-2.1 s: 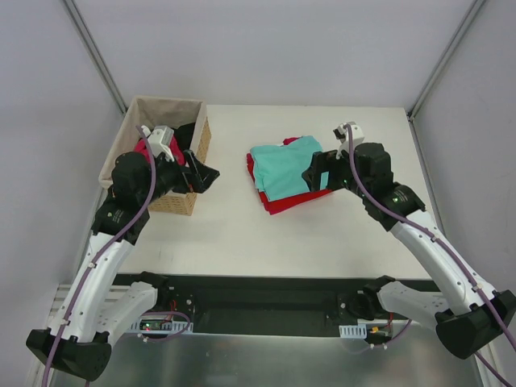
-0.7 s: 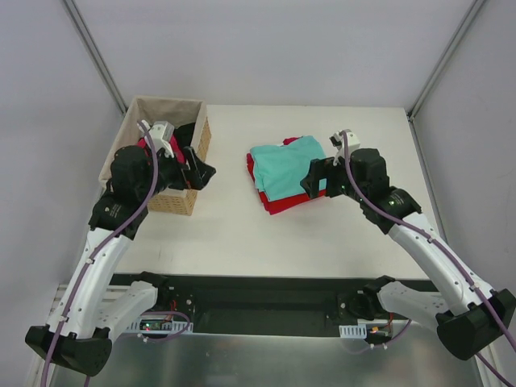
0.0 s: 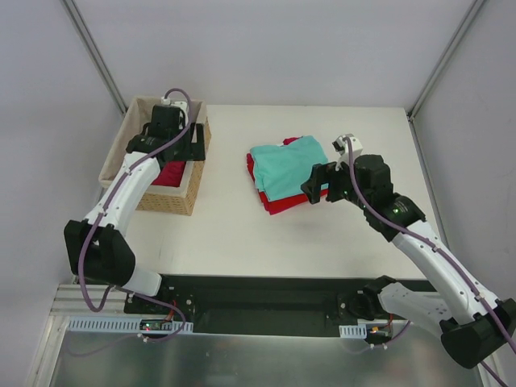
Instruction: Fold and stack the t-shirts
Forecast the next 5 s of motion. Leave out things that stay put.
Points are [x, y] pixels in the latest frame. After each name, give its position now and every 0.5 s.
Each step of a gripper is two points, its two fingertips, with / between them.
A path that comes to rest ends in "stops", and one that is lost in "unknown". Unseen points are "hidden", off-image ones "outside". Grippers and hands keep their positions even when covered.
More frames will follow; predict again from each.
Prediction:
wicker basket with cloth liner: [156, 155] [154, 154] [142, 149] [136, 137] [129, 132] stops
black t-shirt with flower print: [172, 139] [168, 139] [154, 135] [147, 122] [138, 117] stops
crumpled pink t-shirt: [157, 162] [153, 162] [145, 156] [138, 142] [130, 136] stops
robot's left gripper: [175, 154]/[203, 154] [192, 165]/[196, 166] [180, 153]/[181, 153] [175, 141]/[176, 141] [167, 134]/[168, 134] [143, 131]/[167, 128] [138, 89]/[169, 87] [178, 150]/[207, 147] [180, 159]/[208, 157] [184, 160]/[212, 158] [185, 162]/[213, 161]
robot's right gripper: [302, 186]/[327, 178] [303, 186]/[328, 178] [302, 186]/[327, 178] [299, 186]/[324, 178] [299, 186]/[323, 178] [298, 186]/[322, 178] [292, 189]/[316, 181] [273, 189]/[295, 183] [255, 186]/[277, 179] [275, 160]/[299, 150] [284, 183]/[306, 173]

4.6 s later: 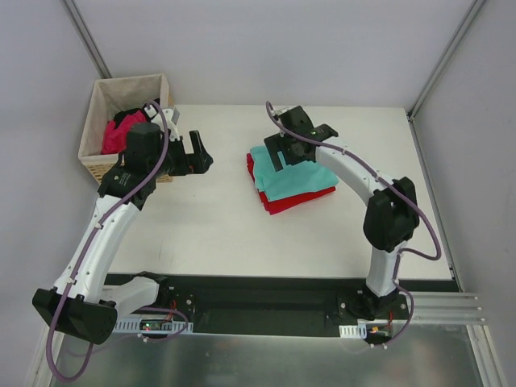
folded teal t-shirt: [292, 168] [292, 168] [299, 165] [315, 156] [330, 148] [349, 139] [368, 131] [373, 130] stops
folded red t-shirt: [289, 175] [289, 175] [296, 172] [312, 163] [327, 154] [345, 147] [364, 139] [369, 137] stops
robot's left gripper: [184, 160]/[212, 159] [186, 165]/[214, 164] [188, 167]/[215, 166] [189, 167]/[216, 166] [190, 169]/[217, 168] [191, 169]/[218, 169] [193, 171]/[219, 170] stops
robot's right gripper: [279, 166]/[303, 156] [284, 184]/[306, 174] [291, 182]/[314, 174] [307, 170]/[330, 165] [318, 161]/[342, 158] [339, 152]/[363, 152] [358, 144]/[381, 146] [362, 140]/[386, 143] [368, 114]/[397, 115] [361, 169]/[389, 170] [367, 186]/[393, 189]

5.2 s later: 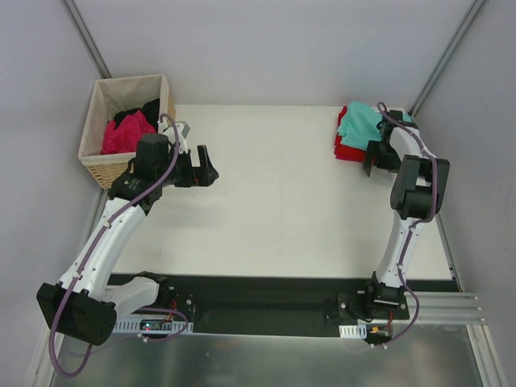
folded teal t-shirt: [374, 129] [374, 125] [376, 120] [376, 119] [377, 120] [378, 120] [379, 120] [381, 120] [382, 120] [383, 120] [390, 121]
folded red t-shirt: [370, 137] [371, 134] [373, 129] [373, 128] [373, 128] [373, 128] [374, 127] [375, 127] [374, 127] [376, 127] [384, 128]
robot's right gripper: [372, 176]/[397, 180] [382, 165]/[406, 171] [384, 156]/[407, 163] [381, 155]/[404, 163] [334, 150]/[358, 154] [328, 159]/[351, 164] [325, 145]/[347, 152] [325, 143]/[346, 151] [296, 130]/[316, 137] [320, 123]/[338, 133] [330, 124]/[348, 135]

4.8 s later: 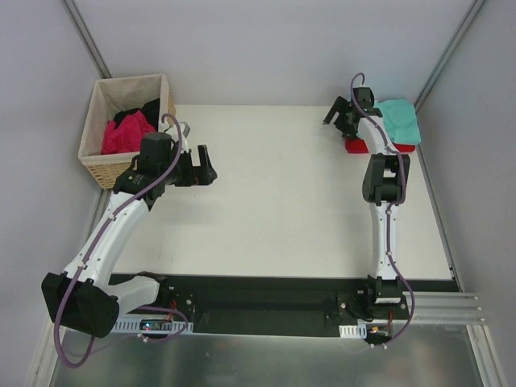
folded teal t-shirt: [386, 121] [400, 121] stops
folded red t-shirt: [380, 128] [394, 129] stops
black t-shirt with flower print: [137, 114] [137, 114] [137, 114] [137, 114] [137, 114] [137, 114] [138, 114] [140, 114] [142, 114] [148, 110] [163, 98]
robot's left gripper: [190, 174]/[217, 174] [190, 175]/[216, 174] [189, 173]/[215, 172] [156, 140]/[187, 137] [136, 136]/[164, 129] [113, 115]/[138, 102] [140, 124]/[160, 112] [152, 109]/[165, 99] [159, 112]/[167, 105] [163, 115]/[164, 115] [142, 88]/[143, 88]
robot's right gripper: [326, 124]/[344, 135] [343, 123]/[360, 136] [304, 118]/[327, 121] [296, 101]/[326, 89] [296, 161]/[323, 147] [283, 182]/[308, 167] [280, 184]/[305, 169] [275, 189]/[299, 174] [272, 191]/[296, 176] [268, 194]/[291, 179] [260, 205]/[283, 185]

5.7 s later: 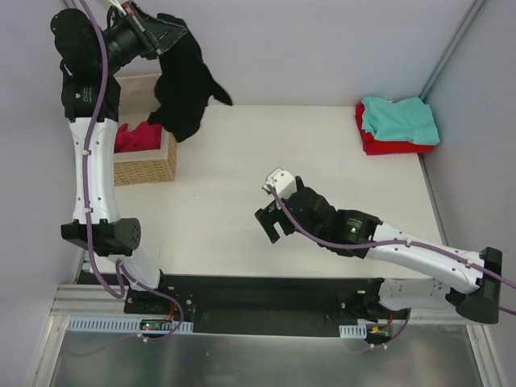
black t-shirt with flower print: [185, 81] [213, 128] [242, 175] [260, 204] [260, 204] [259, 204] [255, 202] [251, 196] [251, 171] [258, 162] [270, 178]
robot's left gripper: [182, 26]/[182, 26] [223, 136]/[231, 134] [235, 181]/[254, 183] [208, 211]/[233, 209] [194, 226]/[221, 222] [205, 206]/[231, 202] [216, 199]/[222, 198] [220, 183]/[220, 183] [233, 79]/[233, 79] [254, 69]/[255, 69] [335, 103]/[335, 103]
robot's right gripper: [262, 221]/[285, 200] [275, 214]/[301, 196] [284, 210]/[312, 193] [291, 209]/[317, 197] [274, 211]/[298, 199] [279, 211]/[303, 200] [283, 216]/[307, 204] [283, 216]/[307, 204] [280, 218]/[304, 205] [284, 214]/[309, 202] [288, 216]/[315, 204]

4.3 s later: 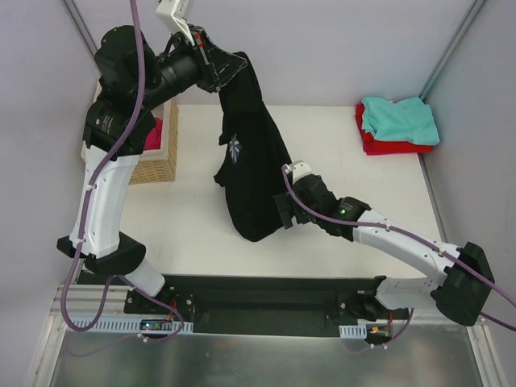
black t-shirt with flower print: [254, 157] [262, 168] [279, 190] [285, 199] [285, 199] [285, 199] [289, 200] [286, 187] [269, 176] [262, 206] [264, 206]
robot's left gripper: [246, 59]/[246, 59] [290, 79]/[290, 79] [335, 126]/[339, 128] [286, 149]/[311, 155] [182, 186]/[211, 180] [173, 212]/[202, 203] [172, 212]/[202, 203] [178, 211]/[207, 203] [187, 207]/[216, 199] [193, 204]/[221, 198] [202, 190]/[231, 185]
robot's right gripper: [283, 214]/[308, 202] [282, 215]/[308, 203] [306, 220]/[334, 208] [294, 219]/[321, 205] [245, 177]/[268, 162] [218, 193]/[237, 181] [236, 200]/[236, 200] [245, 149]/[246, 149] [304, 123]/[304, 122] [311, 201]/[336, 191] [290, 175]/[318, 165]

